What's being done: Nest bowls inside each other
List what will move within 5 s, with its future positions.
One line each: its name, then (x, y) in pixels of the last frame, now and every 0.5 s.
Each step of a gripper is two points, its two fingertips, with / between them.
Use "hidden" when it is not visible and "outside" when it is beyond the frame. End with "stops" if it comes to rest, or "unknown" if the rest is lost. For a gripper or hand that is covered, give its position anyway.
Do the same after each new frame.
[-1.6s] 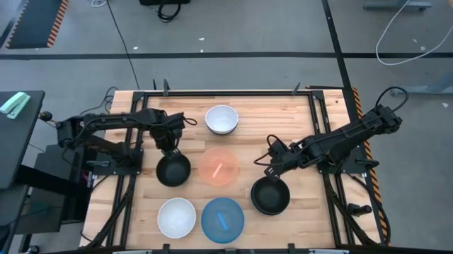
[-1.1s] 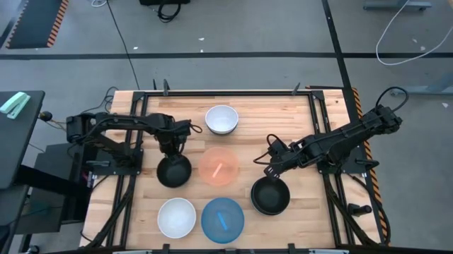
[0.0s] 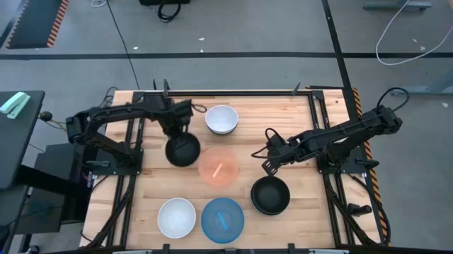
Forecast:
small black bowl: (183, 150) (194, 136) (205, 123) (216, 109) (216, 113) (216, 117) (217, 118) (218, 117) (217, 119) stops
robot's left gripper: (178, 136)/(178, 136) (190, 102)/(190, 102) (208, 95)/(208, 95) (214, 98)/(214, 98) (216, 104)/(216, 104) (213, 108)/(213, 108) (212, 108)/(212, 108) (215, 106)/(215, 106) (214, 111)/(214, 111) (212, 109)/(213, 112) (213, 105)/(214, 108)

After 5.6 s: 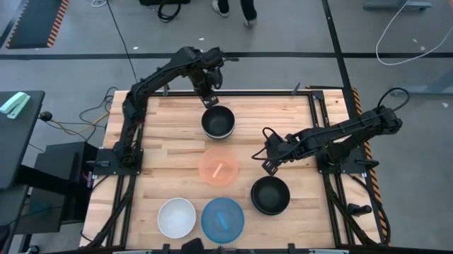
robot's left gripper: (209, 98)/(211, 101) (207, 106)/(208, 109) (183, 133)/(184, 135) (167, 165)/(167, 167) (170, 178)/(170, 180) (171, 179)/(172, 180) (174, 191)/(175, 192) (174, 195)/(176, 198) (174, 196)/(176, 199) (176, 201)/(178, 204) (171, 200)/(173, 204)
robot's right gripper: (268, 158)/(270, 156) (268, 157)/(270, 155) (264, 151)/(266, 148) (260, 144)/(262, 141) stops

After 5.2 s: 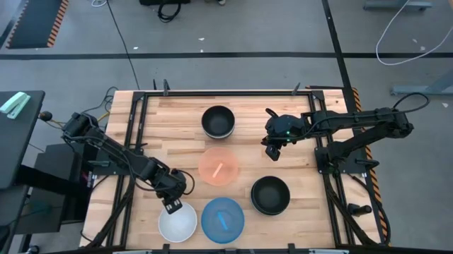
white bowl: (178, 222) (178, 222) (179, 213) (180, 203) (186, 173) (197, 137) (204, 130) (211, 122) (217, 117) stops
robot's left gripper: (173, 201)/(174, 204) (174, 204)/(176, 208) (179, 201)/(179, 202) (176, 191)/(176, 191) (178, 161)/(178, 161) (190, 113)/(191, 114) (205, 99)/(206, 99) (210, 101)/(210, 101) (212, 105)/(212, 105) stops

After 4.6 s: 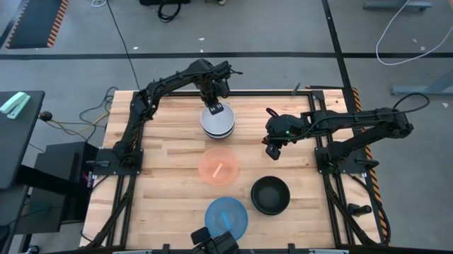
robot's left gripper: (213, 107)/(213, 107) (213, 107)/(213, 107) (212, 106)/(214, 109) (211, 102)/(214, 106) (198, 102)/(200, 106) (173, 129)/(175, 133) (166, 130)/(168, 134) (168, 129)/(171, 133) stops
robot's right gripper: (262, 143)/(264, 140) (262, 142)/(264, 140) (262, 142)/(264, 140) (259, 142)/(260, 140) (249, 147)/(250, 145) (240, 152)/(242, 149) (238, 160)/(240, 158) (236, 163)/(237, 160) (234, 161)/(236, 159) (230, 160)/(232, 157) (229, 156)/(231, 154)

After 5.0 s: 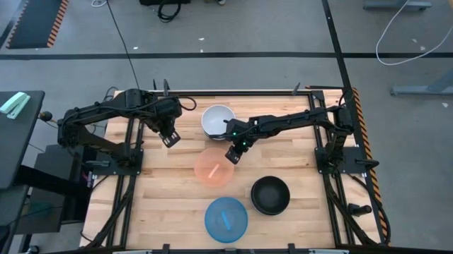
translucent orange bowl: (214, 167) (216, 169) (219, 173) (221, 174) (222, 159) (224, 131) (228, 112) (240, 134) (244, 169) (238, 198) (232, 214)
robot's left gripper: (170, 129)/(172, 133) (171, 129)/(173, 133) (171, 129)/(173, 133) (171, 129)/(173, 133) (171, 126)/(173, 129) (163, 126)/(164, 128) (159, 131)/(160, 132) (166, 131)/(166, 131) (166, 128)/(167, 129) (169, 121)/(169, 122) (169, 120)/(169, 121)
robot's right gripper: (229, 156)/(231, 154) (228, 161)/(230, 158) (227, 162)/(228, 160) (227, 159)/(227, 159) (227, 144)/(227, 144) (231, 116)/(231, 116) (236, 95)/(236, 95) (248, 114)/(248, 114) (246, 153)/(246, 153) (240, 187)/(241, 187) (230, 195)/(231, 194)

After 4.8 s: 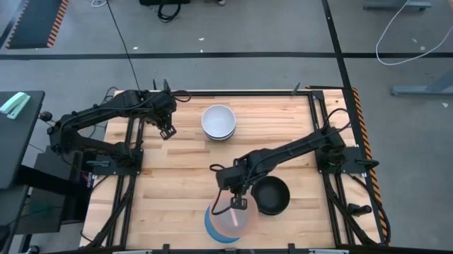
translucent orange bowl: (234, 214) (228, 213) (222, 205) (217, 187) (216, 183) (215, 185) (215, 186) stops
translucent blue bowl: (226, 220) (226, 216) (222, 206) (217, 188) (216, 182) (215, 184) (215, 185) (216, 186) (216, 188) stops
robot's right gripper: (234, 192)/(234, 192) (228, 195)/(228, 195) (225, 185)/(225, 185) (221, 165)/(221, 164) (220, 159)/(220, 159) (218, 165)/(218, 165) (219, 167)/(219, 167) (218, 167)/(218, 167) (218, 170)/(219, 168) (219, 171)/(220, 168) (218, 173)/(219, 169)

